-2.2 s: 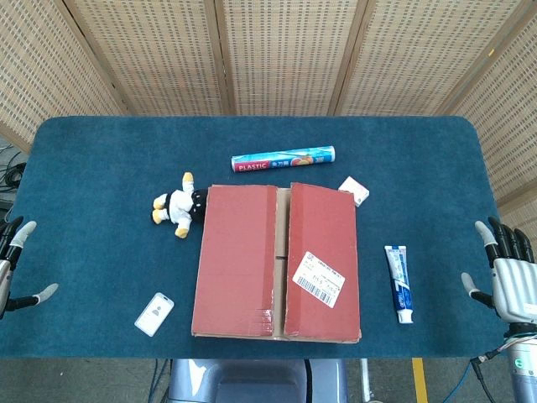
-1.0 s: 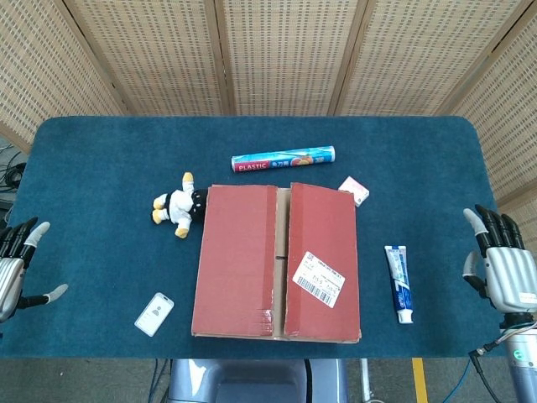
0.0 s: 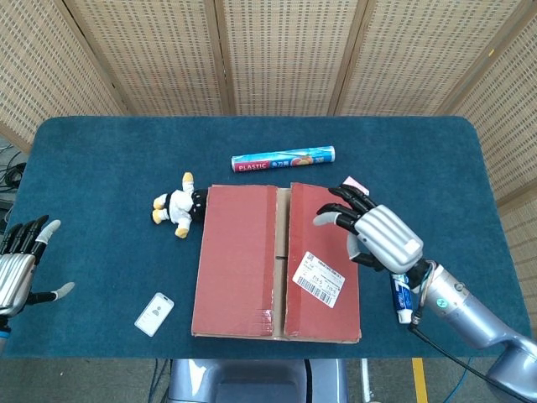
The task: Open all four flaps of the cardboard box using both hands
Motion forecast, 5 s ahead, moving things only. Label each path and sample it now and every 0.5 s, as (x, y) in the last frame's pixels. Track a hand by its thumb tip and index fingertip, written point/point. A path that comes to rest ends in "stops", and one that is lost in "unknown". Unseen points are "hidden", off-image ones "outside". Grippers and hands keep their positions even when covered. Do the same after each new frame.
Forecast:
left robot hand: (73, 285)/(59, 222) (73, 284)/(60, 222) (73, 285)/(61, 222) (77, 288)/(65, 227) (78, 289)/(68, 227) (79, 288)/(69, 226) (78, 287)/(68, 225) (78, 286)/(67, 224) (80, 285)/(70, 223) (85, 283)/(78, 220) (92, 280)/(89, 216)
right robot hand: (351, 235)/(315, 222) (311, 249)/(280, 244) (298, 253)/(269, 251) (300, 254)/(276, 254) (304, 251)/(282, 252) (310, 248)/(291, 248) (326, 238)/(306, 237) (352, 228)/(333, 225) (376, 221)/(355, 218) (396, 217)/(374, 215) (414, 214)/(392, 212)

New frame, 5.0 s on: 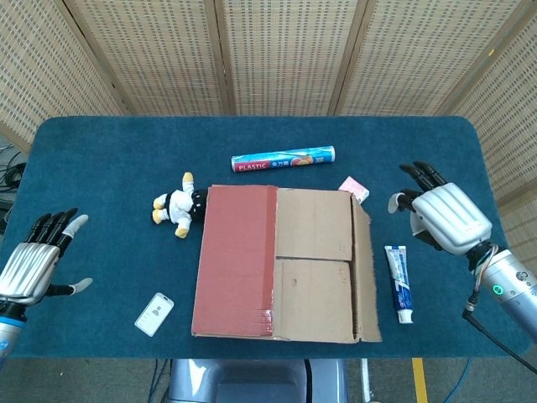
left robot hand: (91, 280)/(86, 217) (127, 278)/(143, 215) (175, 282)/(213, 223) (227, 302)/(264, 246) (257, 310)/(286, 265) (276, 311)/(295, 275) (277, 303)/(290, 269) (273, 298)/(277, 265) (264, 295)/(269, 259) (249, 289)/(254, 250) (220, 286)/(225, 246)
right robot hand: (414, 214)/(392, 212) (421, 218)/(400, 202) (427, 225)/(410, 185) (424, 250)/(421, 190) (429, 250)/(428, 191) (436, 250)/(437, 190) (440, 249)/(443, 189) (441, 248)/(445, 188) (441, 247)/(445, 187) (438, 245)/(442, 185) (432, 245)/(434, 185)

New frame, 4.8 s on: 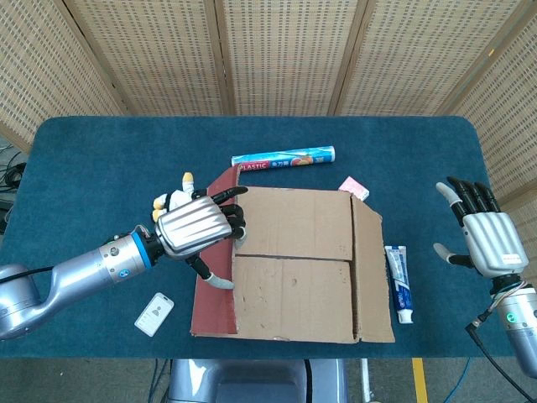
red cardboard box: (291, 262) (285, 261) (258, 260) (268, 265) (270, 265) stops
left robot hand: (232, 286)/(237, 246) (195, 285)/(199, 246) (151, 283)/(154, 244) (151, 270)/(159, 228) (179, 260)/(203, 204) (202, 260)/(232, 203) (217, 260)/(247, 205) (223, 257)/(253, 203) (224, 254)/(251, 197) (223, 237)/(244, 175) (216, 201)/(230, 133)
right robot hand: (435, 245)/(438, 185) (428, 246)/(427, 186) (424, 246)/(423, 185) (426, 249)/(428, 187) (429, 249)/(431, 189) (432, 249)/(434, 189) (437, 250)/(441, 190) (444, 249)/(450, 189) (446, 249)/(453, 188) stops

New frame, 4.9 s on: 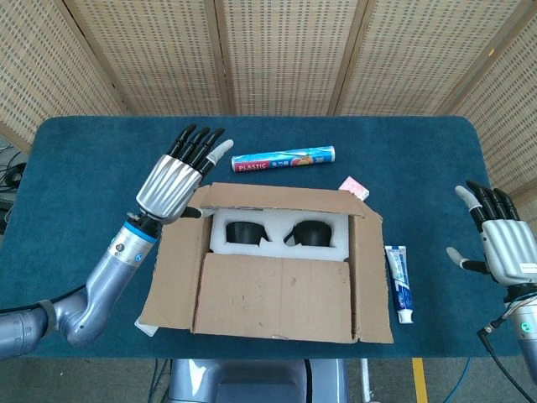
red cardboard box: (270, 264) (270, 251) (270, 255) stops
left robot hand: (216, 210)/(232, 142) (212, 164)/(224, 96) (223, 177)/(235, 115) (222, 202)/(234, 157) (232, 236)/(224, 212) (234, 258)/(226, 237) (236, 275)/(228, 249) (237, 281)/(230, 255) (235, 282)/(233, 259) (229, 292)/(237, 275) (202, 315)/(229, 317)

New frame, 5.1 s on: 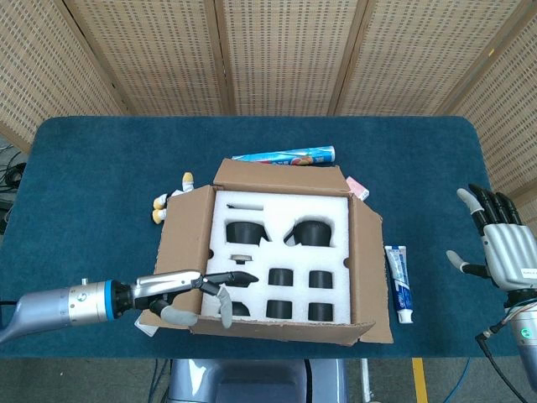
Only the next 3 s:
red cardboard box: (270, 256) (270, 256) (270, 260) (270, 277) stops
left robot hand: (196, 320)/(227, 327) (175, 338)/(205, 357) (168, 351)/(201, 376) (160, 369)/(195, 392) (162, 349)/(196, 355) (161, 304)/(188, 281) (136, 266)/(143, 215)
right robot hand: (448, 252)/(459, 191) (449, 253)/(460, 191) (451, 254)/(463, 192) (453, 254)/(465, 192) (453, 253)/(465, 192) (455, 252)/(467, 192) (458, 252)/(470, 192)

